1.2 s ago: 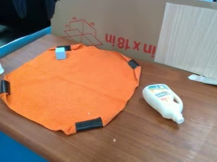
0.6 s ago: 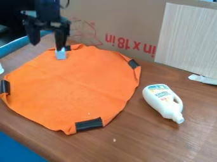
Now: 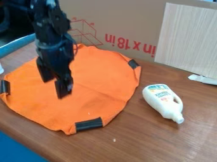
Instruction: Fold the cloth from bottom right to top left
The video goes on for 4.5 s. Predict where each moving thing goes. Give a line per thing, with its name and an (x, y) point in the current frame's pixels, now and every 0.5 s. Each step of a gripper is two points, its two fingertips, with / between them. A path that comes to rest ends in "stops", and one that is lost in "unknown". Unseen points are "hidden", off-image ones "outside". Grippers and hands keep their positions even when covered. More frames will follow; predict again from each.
orange cloth with black tape: (72, 87) (72, 87) (72, 86) (71, 86) (68, 84) (64, 76) (61, 73) (58, 65) (55, 59) (55, 56)
black robot gripper: (46, 82)/(60, 98) (56, 101)/(68, 126) (64, 110)/(75, 133) (69, 117)/(79, 134) (67, 123)/(72, 126) (47, 84)/(51, 87) (40, 60)/(43, 62) (38, 41)/(41, 44) (38, 30)/(41, 33) (38, 27)/(41, 29)

